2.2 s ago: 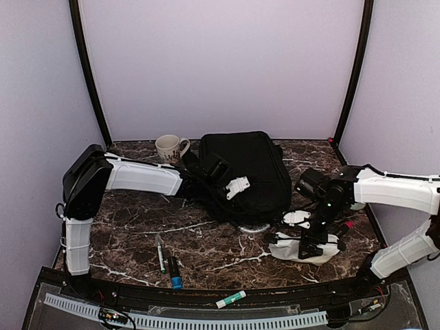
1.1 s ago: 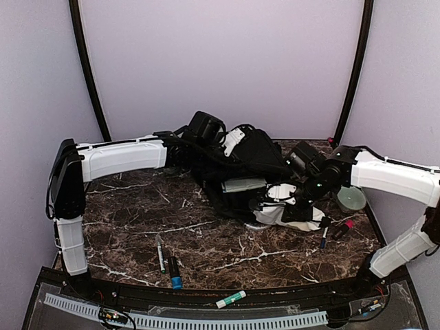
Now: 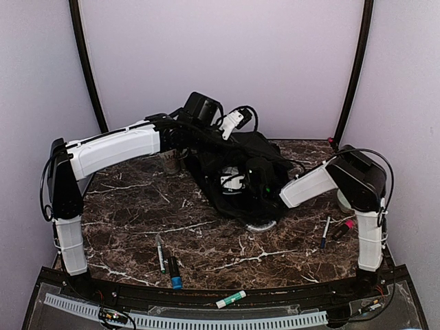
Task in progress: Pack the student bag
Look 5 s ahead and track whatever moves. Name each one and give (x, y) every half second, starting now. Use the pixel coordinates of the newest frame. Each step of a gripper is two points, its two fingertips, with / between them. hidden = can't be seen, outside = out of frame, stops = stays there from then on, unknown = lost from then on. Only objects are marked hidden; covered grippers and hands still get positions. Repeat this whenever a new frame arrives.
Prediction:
left gripper: (240, 145)/(243, 141) (235, 146)/(239, 142) (231, 160)/(234, 155) (227, 178)/(231, 174) (224, 193)/(229, 188) (206, 196)/(213, 188) (186, 211)/(192, 204) (192, 211)/(196, 205) (194, 199)/(197, 195) (195, 198)/(198, 194) (198, 207)/(201, 202)
right gripper: (214, 186)/(216, 178) (215, 186)/(217, 175) (231, 203)/(229, 189) (253, 218)/(248, 201) (262, 194)/(262, 178) (244, 175)/(240, 170) (240, 170)/(237, 166) stops

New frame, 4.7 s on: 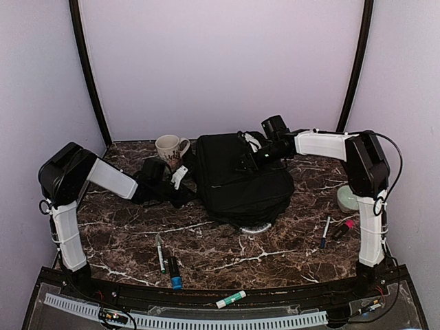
black backpack: (243, 180) (243, 180) (243, 180) (244, 179) (247, 181) (247, 182) (248, 183) (249, 184) (238, 190) (220, 195) (208, 198)
cream patterned mug: (170, 153) (170, 153) (170, 153) (170, 153) (170, 153) (170, 153) (170, 153) (170, 153) (168, 153) (164, 151) (161, 151)
left gripper: (194, 199)/(197, 195) (200, 211)/(203, 206) (207, 220)/(210, 215) (224, 224)/(226, 219) (248, 241)/(253, 236) (244, 231)/(249, 225) (248, 225)/(253, 219) (259, 225)/(263, 220) (256, 230)/(261, 224) (242, 231)/(247, 226) (235, 233)/(240, 228)
right gripper: (241, 169)/(239, 166) (241, 169)/(239, 166) (241, 169)/(239, 166) (244, 169)/(242, 166) (269, 163)/(266, 158) (280, 187)/(277, 183) (287, 199)/(284, 195) (291, 200)/(288, 196) (281, 198)/(278, 194) (264, 191)/(261, 187) (257, 191)/(257, 184)

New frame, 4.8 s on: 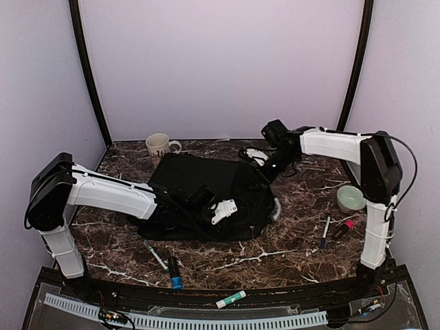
black backpack: (208, 198) (209, 198) (210, 199) (211, 198) (213, 197) (215, 196) stops
left gripper: (232, 232)/(237, 228) (241, 235)/(246, 230) (250, 233)/(254, 228) (259, 229)/(263, 224) (264, 224)/(268, 219) (266, 213)/(269, 208) (265, 206)/(269, 202) (264, 208)/(267, 204) (262, 211)/(265, 207) (260, 214)/(263, 210) (259, 214)/(263, 210)
right gripper: (252, 186)/(249, 182) (270, 200)/(275, 186) (283, 210)/(291, 190) (285, 211)/(292, 192) (283, 210)/(289, 194) (280, 212)/(281, 201) (279, 214)/(277, 207) (278, 214)/(276, 209) (280, 213)/(278, 208) (285, 210)/(283, 205) (287, 210)/(285, 205)

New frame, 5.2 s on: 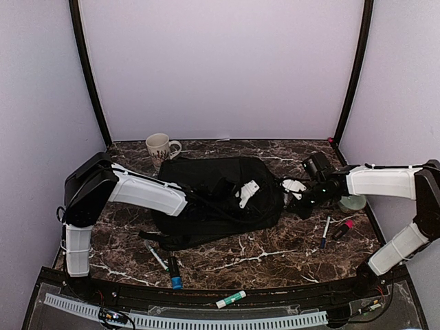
black backpack: (217, 197) (218, 199) (217, 200) (214, 199) (214, 200) (214, 200) (216, 201) (227, 200) (221, 195) stops
left gripper: (260, 214)/(263, 210) (257, 217)/(261, 213) (250, 219)/(254, 215) (239, 231)/(242, 227) (247, 232)/(251, 228) (256, 233)/(259, 229) (256, 238)/(259, 234) (254, 246)/(257, 242) (227, 236)/(231, 232) (238, 227)/(243, 222) (254, 226)/(258, 221)
right gripper: (288, 210)/(286, 205) (291, 208)/(289, 204) (291, 209)/(289, 204) (286, 213)/(284, 208) (287, 212)/(285, 207) (288, 210)/(286, 206) (288, 206)/(286, 201) (302, 210)/(299, 205) (283, 215)/(280, 210) (275, 217)/(273, 212) (274, 218)/(272, 213)

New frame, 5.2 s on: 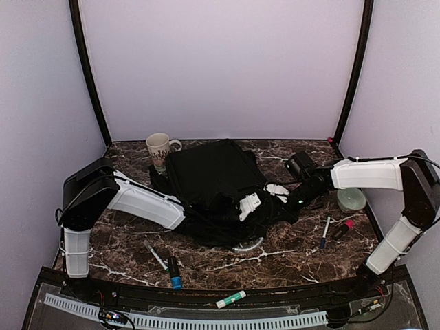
left gripper: (260, 228)/(263, 224) (260, 227)/(263, 223) (260, 226)/(264, 222) (257, 229)/(261, 225) (246, 244)/(250, 239) (235, 241)/(241, 235) (224, 232)/(232, 223) (190, 211)/(197, 202) (175, 211)/(179, 203) (175, 220)/(178, 216) (184, 217)/(187, 213)
right gripper: (274, 217)/(272, 212) (276, 216)/(274, 211) (279, 214)/(276, 210) (279, 213)/(277, 209) (279, 211)/(276, 206) (283, 202)/(280, 198) (290, 192)/(286, 187) (274, 194)/(270, 189) (261, 201)/(257, 196) (258, 208)/(254, 204) (264, 211)/(258, 204)

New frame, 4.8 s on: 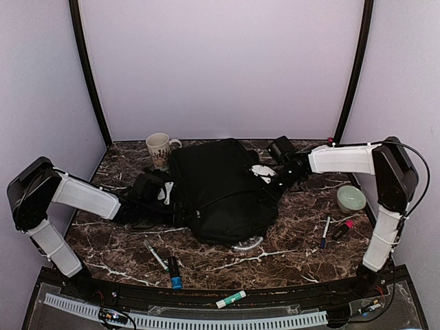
green and white glue stick: (231, 299) (231, 299) (231, 299) (230, 298) (229, 298) (245, 282) (277, 262) (291, 252) (296, 246) stops
left gripper: (185, 219)/(187, 215) (183, 213)/(186, 208) (181, 206)/(184, 201) (179, 205)/(182, 200) (176, 204)/(180, 199) (177, 201)/(182, 193) (180, 194)/(188, 184) (195, 197)/(205, 187) (214, 205)/(226, 195) (218, 206)/(228, 198) (219, 199)/(223, 196)
right gripper: (266, 198)/(263, 194) (260, 239)/(245, 228) (254, 281)/(227, 264) (246, 290)/(224, 278) (238, 299)/(220, 292) (252, 284)/(247, 277) (284, 265)/(281, 258) (298, 256)/(296, 248) (303, 250)/(301, 242) (290, 223)/(286, 214) (261, 208)/(257, 202)

